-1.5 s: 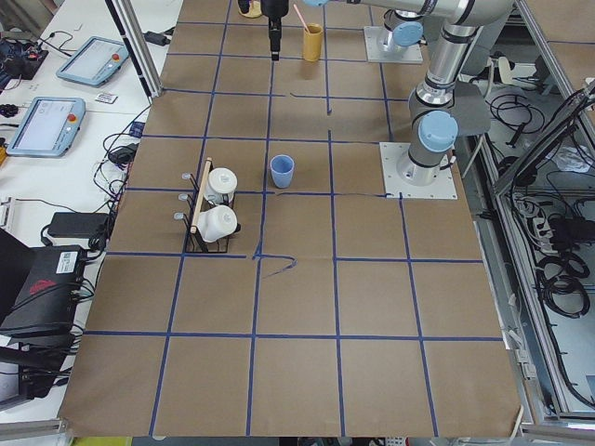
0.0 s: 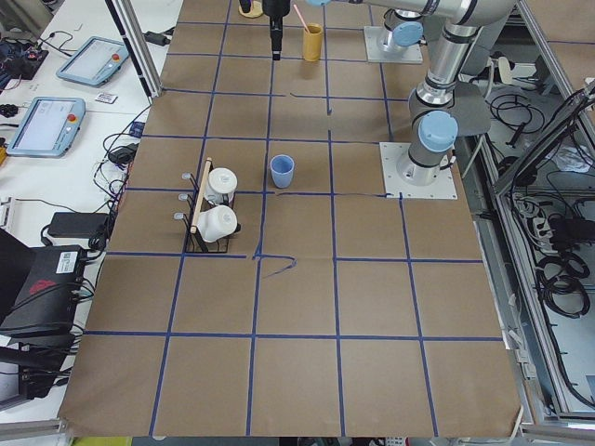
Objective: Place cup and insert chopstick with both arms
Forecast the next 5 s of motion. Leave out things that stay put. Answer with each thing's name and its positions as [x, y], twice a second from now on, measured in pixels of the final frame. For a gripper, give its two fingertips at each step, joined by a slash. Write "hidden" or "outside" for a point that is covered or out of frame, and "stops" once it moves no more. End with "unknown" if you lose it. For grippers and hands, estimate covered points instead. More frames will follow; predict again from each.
robot's left gripper: [277, 61]/[276, 44] [277, 61]/[276, 44] [277, 62]/[276, 44] [277, 63]/[276, 45] [277, 62]/[276, 44] [277, 62]/[276, 44] [278, 73]/[278, 55] [287, 113]/[288, 94] [290, 154]/[292, 135] [287, 165]/[289, 149] [287, 161]/[287, 158]
robot's right gripper: outside outside outside outside outside outside outside outside outside [294, 6]/outside [297, 14]/[302, 3]

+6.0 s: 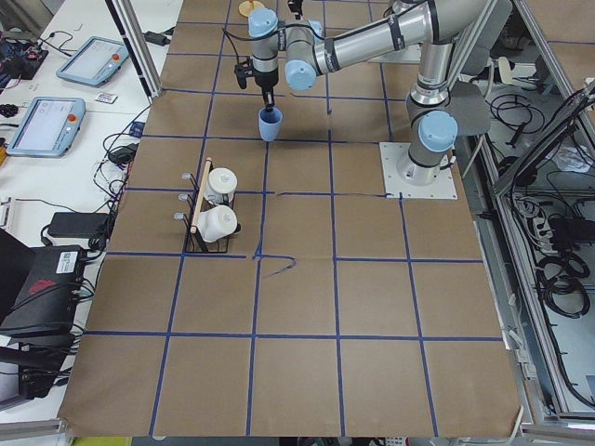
blue cup: [270, 124] [265, 106] [261, 89] [257, 79] [253, 81] [248, 83] stops
robot's left gripper: [269, 113]/[269, 112] [270, 88]/[270, 88] [266, 70]/[265, 69] [252, 68]/[252, 68] [248, 73]/[248, 72] [247, 75]/[242, 64] [243, 67]/[237, 50] [260, 58]/[259, 39] [283, 65]/[283, 47] [281, 68]/[281, 50] [278, 68]/[277, 49]
robot's right gripper: [299, 21]/[301, 17] [298, 16]/[299, 15] [291, 2]/[291, 1] outside outside outside outside outside [245, 15]/[245, 14] [248, 31]/[248, 30] [246, 42]/[246, 41]

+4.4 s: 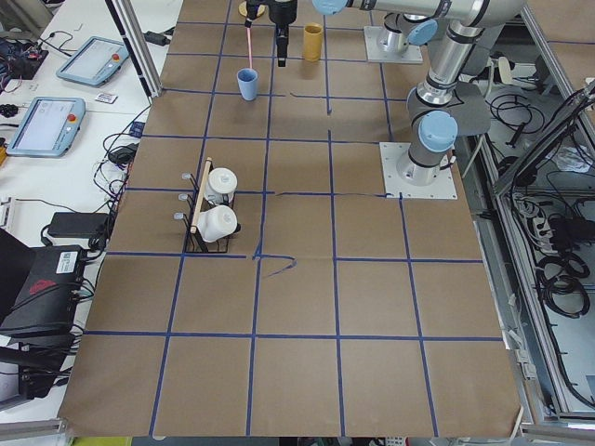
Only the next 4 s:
pink chopstick: [249, 46] [249, 56] [248, 66] [247, 71] [239, 71] stops
robot's right gripper: [248, 28]/[248, 27] [247, 40]/[247, 39] [245, 48]/[245, 47] [246, 52]/[246, 49] [242, 38]/[244, 33] [263, 5]/outside outside outside outside

